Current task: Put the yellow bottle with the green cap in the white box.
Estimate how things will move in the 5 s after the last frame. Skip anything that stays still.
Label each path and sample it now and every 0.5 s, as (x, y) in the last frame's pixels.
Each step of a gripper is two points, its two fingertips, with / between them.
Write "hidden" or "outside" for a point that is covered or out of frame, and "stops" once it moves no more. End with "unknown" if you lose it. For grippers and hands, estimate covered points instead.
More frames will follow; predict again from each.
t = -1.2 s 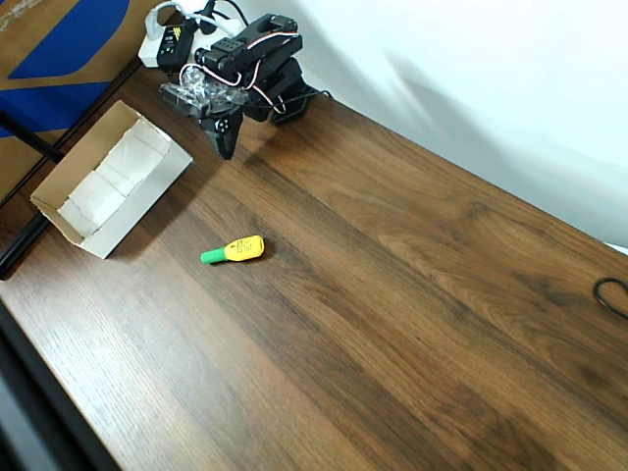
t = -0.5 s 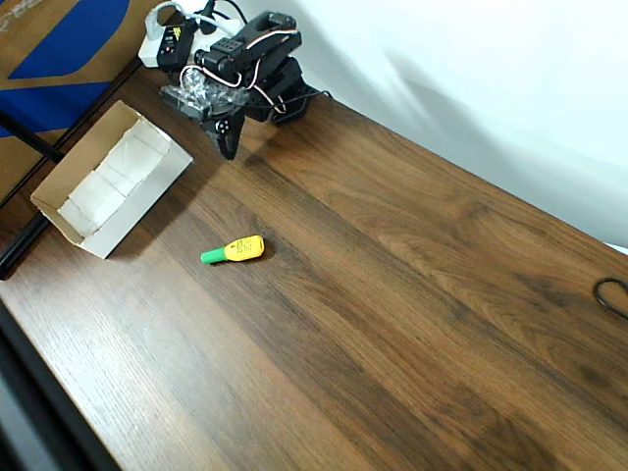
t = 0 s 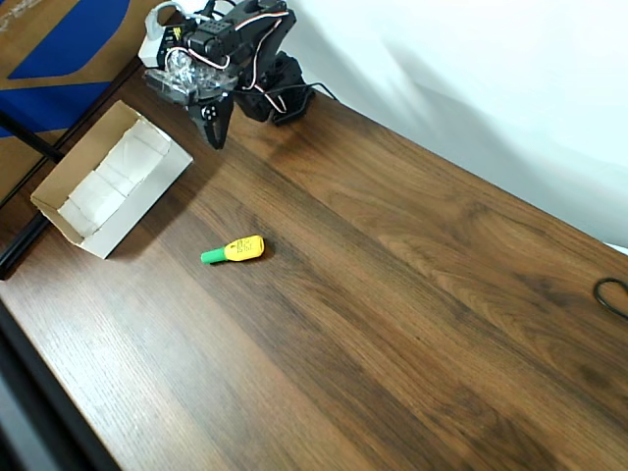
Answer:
yellow bottle with green cap: (237, 250) (237, 250) (237, 250) (237, 250) (237, 250) (237, 250) (237, 250) (237, 250) (237, 250) (235, 243) (234, 234)
gripper: (172, 161)/(172, 161) (181, 173)/(181, 173) (176, 199)/(176, 199) (181, 235)/(182, 234) (164, 267)/(169, 264) (194, 286)/(203, 279) (220, 288)/(233, 272) (219, 288)/(231, 270) (224, 288)/(235, 268) (228, 280)/(235, 263) (226, 280)/(233, 267)

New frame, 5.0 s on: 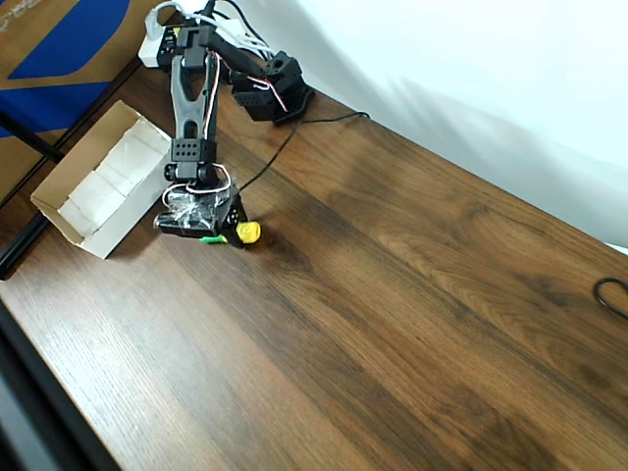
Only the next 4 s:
yellow bottle with green cap: (234, 234) (205, 218) (169, 200) (129, 173) (95, 148) (93, 155) (103, 164) (112, 171) (119, 177)
gripper: (226, 279)/(232, 266) (186, 260)/(197, 250) (138, 235)/(154, 229) (81, 194)/(101, 194) (28, 141)/(49, 148) (34, 163)/(55, 168) (37, 157)/(59, 163) (38, 155)/(45, 157) (111, 161)/(111, 161)

